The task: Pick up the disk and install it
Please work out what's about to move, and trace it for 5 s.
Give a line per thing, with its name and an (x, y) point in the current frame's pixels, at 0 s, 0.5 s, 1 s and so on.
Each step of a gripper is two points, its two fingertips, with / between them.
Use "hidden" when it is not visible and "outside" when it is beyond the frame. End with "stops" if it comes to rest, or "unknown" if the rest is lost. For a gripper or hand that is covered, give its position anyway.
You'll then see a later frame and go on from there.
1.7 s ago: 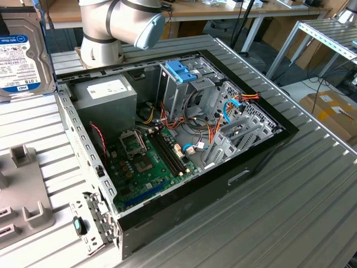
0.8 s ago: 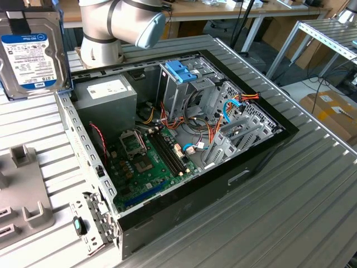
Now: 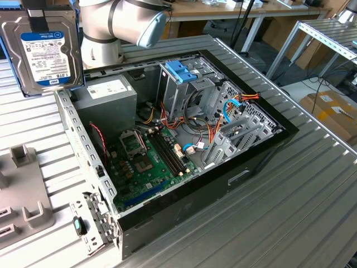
hard disk in blue caddy: (46, 50) (47, 50) (50, 49) (55, 48) (62, 48) (72, 47) (83, 45) (93, 44) (102, 44) (111, 43) (121, 41)
gripper: (42, 26)/(46, 34) (43, 26)/(46, 34) (45, 25)/(49, 34) (53, 25)/(57, 33) (60, 24)/(64, 32) (69, 23)/(73, 31) (83, 22)/(88, 30) (94, 21)/(99, 28) (103, 20)/(108, 28) (112, 20)/(117, 27) (123, 19)/(129, 25)

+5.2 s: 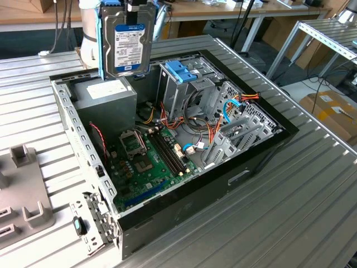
hard disk in blue caddy: (126, 41) (137, 40) (148, 38) (159, 37) (169, 36) (179, 35) (184, 34) (187, 32) (190, 31) stops
gripper: (129, 18)/(135, 25) (143, 17)/(149, 23) (153, 16)/(159, 23) (162, 16)/(168, 22) (173, 15)/(179, 20) (183, 14)/(189, 20) (193, 13)/(199, 19) (194, 12)/(200, 17) (194, 10)/(201, 16) (197, 10)/(203, 15) (198, 10)/(204, 15)

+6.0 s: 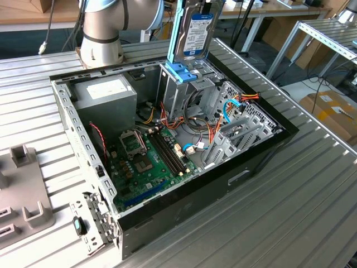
hard disk in blue caddy: (194, 28) (195, 30) (196, 31) (198, 32) (199, 33) (200, 33) (201, 34) (202, 34) stops
gripper: (198, 7)/(205, 13) (199, 8)/(205, 13) (200, 9)/(207, 14) (203, 10)/(209, 16) (204, 12)/(211, 17) (205, 12)/(212, 18) stops

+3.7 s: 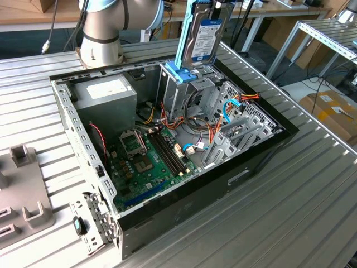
hard disk in blue caddy: (202, 35) (203, 35) (203, 35) (204, 36) (205, 36) (207, 38) (211, 42) (214, 44) (215, 45) stops
gripper: (207, 13)/(214, 18) (208, 13)/(215, 18) (208, 13)/(215, 18) (208, 13)/(215, 19) (210, 14)/(217, 20) (213, 17)/(220, 23) (218, 21)/(225, 27) (221, 23)/(229, 29) stops

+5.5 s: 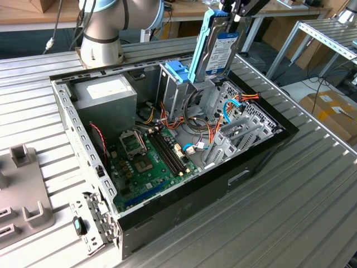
hard disk in blue caddy: (218, 47) (219, 49) (219, 49) (219, 49) (221, 50) (223, 52) (224, 53) (225, 54) (226, 54) (229, 58) (233, 62)
gripper: (224, 26)/(232, 32) (226, 26)/(233, 33) (226, 27)/(234, 33) (226, 27)/(234, 33) (227, 28)/(235, 34) (230, 30)/(238, 36) (231, 31)/(239, 37) (231, 31)/(240, 38) (231, 31)/(240, 38) (235, 33)/(243, 40) (240, 38)/(249, 45)

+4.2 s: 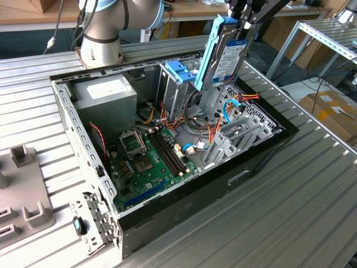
hard disk in blue caddy: (226, 55) (231, 59) (235, 64) (240, 69) (245, 73) (248, 77) (250, 79) (251, 80) (251, 80) (252, 82) (254, 86)
gripper: (232, 32)/(241, 38) (237, 35)/(245, 42) (243, 40)/(252, 47) (249, 44)/(258, 52) (255, 49)/(265, 57) (261, 53)/(270, 61) (263, 55)/(273, 63) (263, 55)/(273, 63) (263, 55)/(273, 63) (264, 56)/(274, 64) (268, 59)/(278, 67)

